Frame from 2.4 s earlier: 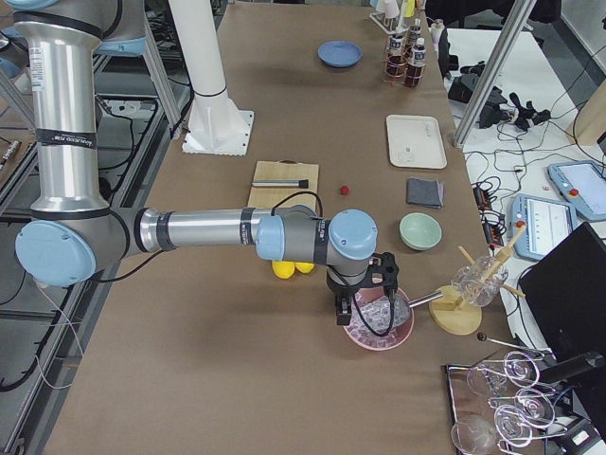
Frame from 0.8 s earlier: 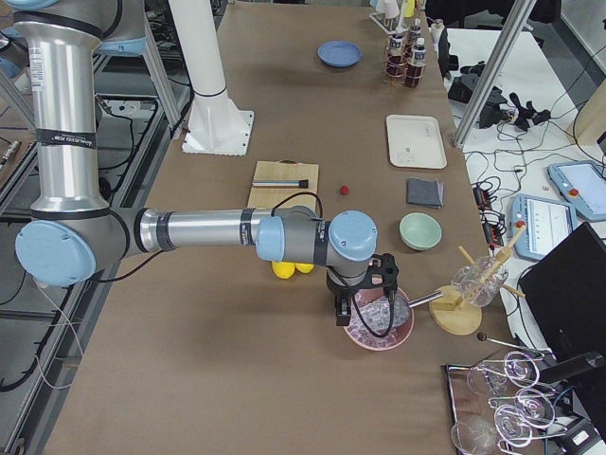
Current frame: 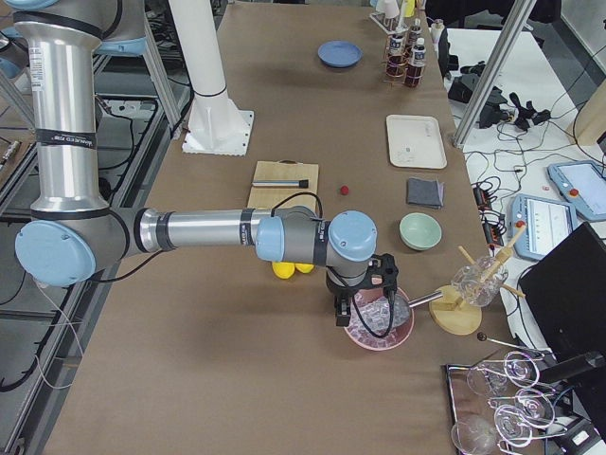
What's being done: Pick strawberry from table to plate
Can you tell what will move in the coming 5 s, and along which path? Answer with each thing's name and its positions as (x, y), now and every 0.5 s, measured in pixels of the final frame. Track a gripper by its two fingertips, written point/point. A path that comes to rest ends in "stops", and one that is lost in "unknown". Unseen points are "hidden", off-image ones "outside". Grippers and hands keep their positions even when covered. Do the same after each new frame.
robot's left gripper: outside outside outside outside/(337, 0) (345, 19)/(342, 24) (347, 33)/(344, 39) (347, 37)/(344, 44) (346, 38)/(343, 45) (343, 40)/(340, 47) (341, 44)/(338, 49) (335, 49)/(334, 50)
robot's right gripper: (340, 283)/(341, 318) (341, 282)/(342, 317) (344, 278)/(346, 313) (350, 262)/(352, 295) (360, 230)/(361, 260) (362, 217)/(361, 245) (363, 213)/(362, 240) stops

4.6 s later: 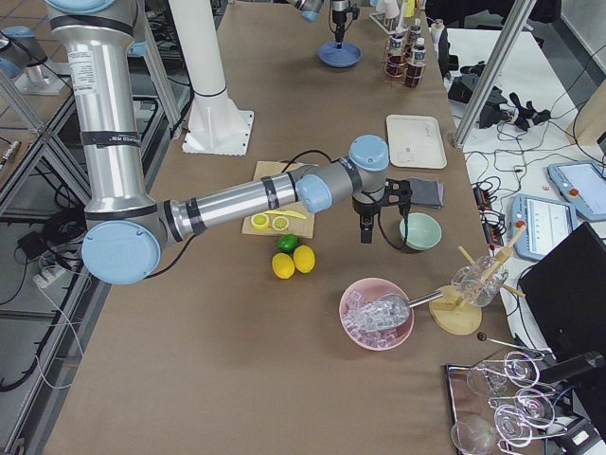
blue plate: (339, 54) (345, 60) (351, 66) (352, 77) (339, 111) (331, 125) (325, 132) stops
red strawberry: hidden hidden hidden (344, 191) (344, 191) (344, 191) (344, 191) (344, 191) (344, 191) (349, 187) (354, 184)
robot's left gripper: (340, 46)/(338, 49) (334, 49)/(334, 50) (345, 49)/(345, 49) (353, 67)/(353, 67) (338, 102)/(338, 102) (324, 120)/(324, 120) (321, 119)/(322, 119) (320, 114)/(321, 115) (322, 105)/(325, 108) stops
robot's right gripper: (367, 213)/(366, 240) (368, 213)/(367, 240) (371, 205)/(371, 232) (369, 187)/(370, 211) (363, 175)/(362, 197) (355, 170)/(354, 190) (347, 170)/(346, 189) (347, 179)/(346, 198) (350, 179)/(349, 197) (349, 190)/(348, 195) (359, 182)/(358, 188)

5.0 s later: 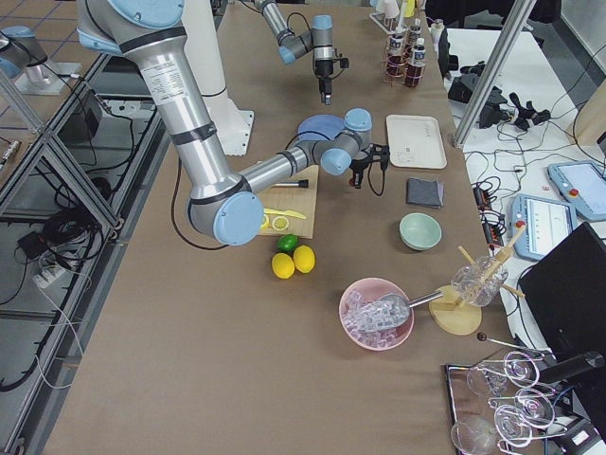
red strawberry: (354, 184) (349, 167) (343, 151) (327, 136) (321, 133) stops
robot's left gripper: (324, 104)/(327, 106) (337, 92)/(340, 95) (361, 58)/(356, 64) (369, 37)/(363, 45) (371, 34)/(366, 42) (372, 35)/(366, 43) (374, 32)/(369, 40) (376, 13)/(371, 20) outside/(365, 1) outside outside
robot's right gripper: (359, 181)/(358, 187) (362, 164)/(362, 169) (351, 150)/(350, 155) (331, 132)/(330, 136) (325, 132)/(324, 136) (326, 133)/(325, 138) (338, 120)/(333, 135) (354, 135)/(352, 153) (363, 195)/(366, 217) (351, 253)/(357, 282) (343, 292)/(349, 326)

